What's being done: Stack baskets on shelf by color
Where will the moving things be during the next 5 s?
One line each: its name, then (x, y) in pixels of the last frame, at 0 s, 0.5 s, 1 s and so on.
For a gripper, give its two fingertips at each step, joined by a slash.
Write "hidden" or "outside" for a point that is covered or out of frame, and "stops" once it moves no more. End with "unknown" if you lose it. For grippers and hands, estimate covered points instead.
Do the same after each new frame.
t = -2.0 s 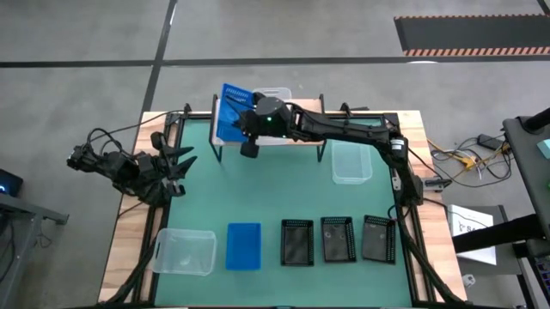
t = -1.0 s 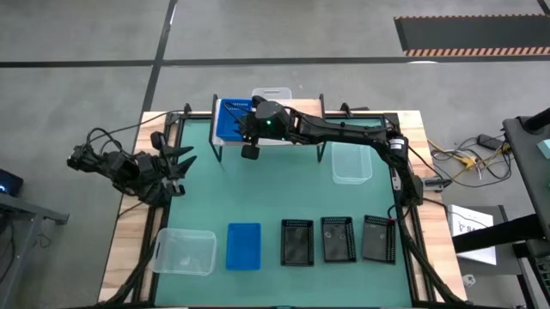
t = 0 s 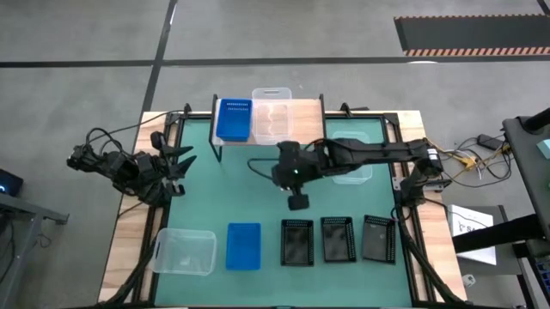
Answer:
robot's left gripper: (199, 152)/(201, 159) (206, 154)/(209, 162) (206, 138)/(206, 138) (234, 189)/(234, 189) (216, 151)/(216, 151) (210, 130)/(210, 130) (218, 134)/(218, 134) (215, 139)/(215, 139) (232, 160)/(232, 160) (236, 164)/(236, 164) (239, 161)/(239, 161)
robot's right gripper: (276, 181)/(276, 181) (310, 186)/(310, 186) (316, 183)/(316, 183) (319, 186)/(319, 186) (319, 188)/(319, 188) (319, 189)/(319, 189) (319, 189)/(319, 189) (327, 190)/(327, 190) (343, 192)/(343, 184) (346, 179)/(348, 171) (344, 181)/(346, 174)

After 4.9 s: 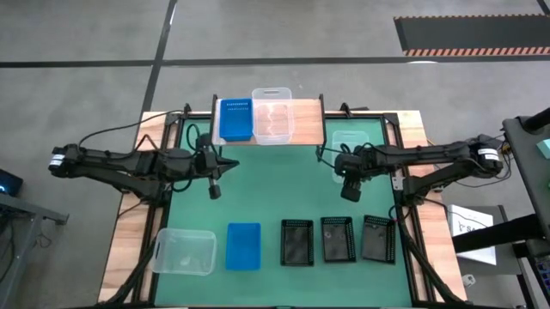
clear plastic container: (352, 157) (355, 152) (359, 146) (359, 128) (355, 110) (308, 102) (271, 106) (272, 107) (274, 108) stops
robot's right gripper: (344, 181)/(346, 174) (344, 180)/(344, 179) (347, 171)/(347, 171) (349, 144)/(349, 144) (345, 132)/(345, 132) (306, 129)/(306, 129) (275, 130)/(275, 130) (276, 125)/(276, 125) (275, 123)/(275, 123) (275, 125)/(275, 122) (271, 123)/(271, 118)

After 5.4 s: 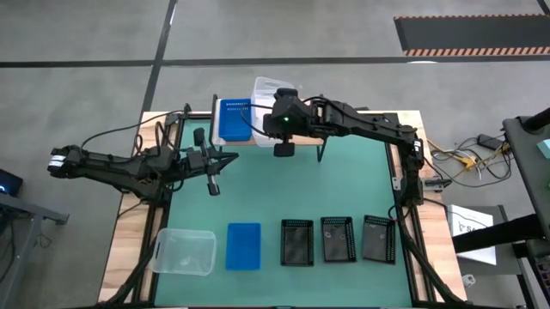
robot's left gripper: (238, 153)/(238, 153) (238, 153)/(238, 153) (237, 152)/(237, 152) (242, 155)/(242, 155) (244, 125)/(244, 125) (245, 112)/(245, 112) (249, 112)/(249, 112) (249, 113)/(249, 113) (247, 112)/(247, 112) (255, 144)/(255, 144) (266, 159)/(266, 159)
robot's right gripper: (269, 123)/(269, 117) (261, 119)/(261, 119) (257, 114)/(257, 114) (281, 102)/(281, 102) (311, 95)/(311, 95) (302, 99)/(302, 99) (294, 102)/(294, 102) (293, 102)/(293, 102) (294, 99)/(294, 99) (311, 117)/(311, 117) (311, 152)/(311, 152)

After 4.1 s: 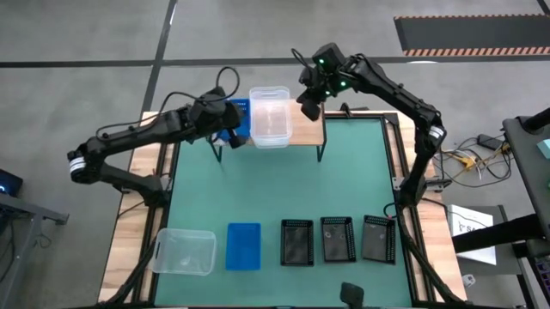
robot's left gripper: (246, 112)/(246, 112) (259, 155)/(259, 155) (264, 152)/(264, 152) (264, 140)/(264, 140) (269, 147)/(269, 147) (275, 183)/(275, 183) (277, 207)/(277, 207) (270, 206)/(270, 206) (257, 203)/(257, 203) (252, 209)/(252, 209) (251, 212)/(251, 212)
robot's right gripper: (297, 100)/(297, 100) (311, 124)/(311, 124) (310, 155)/(310, 155) (310, 157)/(310, 157) (310, 165)/(310, 165) (304, 192)/(304, 192) (305, 227)/(305, 227) (297, 255)/(296, 254) (294, 270)/(293, 260) (294, 273)/(293, 262) (290, 268)/(290, 262)

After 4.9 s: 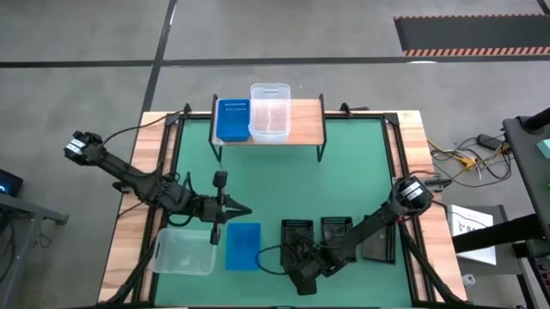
black plastic basket: (297, 243) (297, 239) (297, 234) (302, 204) (308, 167) (311, 141) (310, 131) (309, 125) (308, 122) stops
robot's left gripper: (251, 211)/(251, 211) (251, 212)/(251, 212) (249, 213)/(249, 213) (238, 192)/(238, 192) (232, 186)/(232, 186) stops
robot's right gripper: (291, 269)/(290, 261) (290, 266)/(290, 266) (294, 259)/(294, 259) (301, 225)/(301, 225) (305, 182)/(305, 181) (306, 158)/(306, 158) (305, 146)/(305, 145) (304, 139)/(304, 138) (301, 139)/(301, 139) (301, 136)/(301, 131) (301, 137)/(303, 128)

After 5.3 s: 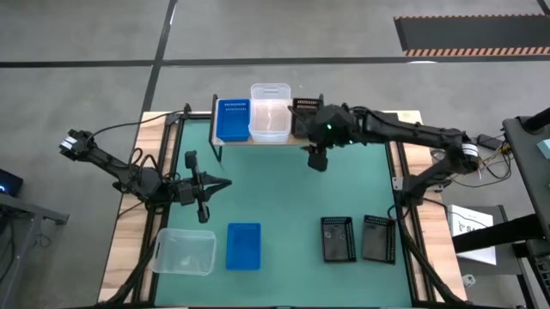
black plastic basket: (339, 239) (339, 239) (339, 239) (339, 239) (339, 239) (339, 239) (339, 239) (339, 241) (310, 232) (300, 177) (310, 131)
robot's left gripper: (231, 182)/(231, 182) (231, 182)/(231, 182) (231, 181)/(231, 181) (232, 184)/(232, 184) (247, 196)/(247, 196) (246, 194)/(246, 194) (246, 194)/(246, 194) (244, 192)/(244, 192) (230, 180)/(230, 180) stops
robot's right gripper: (300, 147)/(302, 138) (300, 193)/(299, 182) (302, 228)/(300, 217) (301, 254)/(297, 243) (332, 268)/(329, 257) (339, 274)/(337, 263) (340, 268)/(339, 262) (342, 265)/(342, 265) (317, 257)/(317, 257) (303, 202)/(303, 202) (311, 154)/(311, 154)

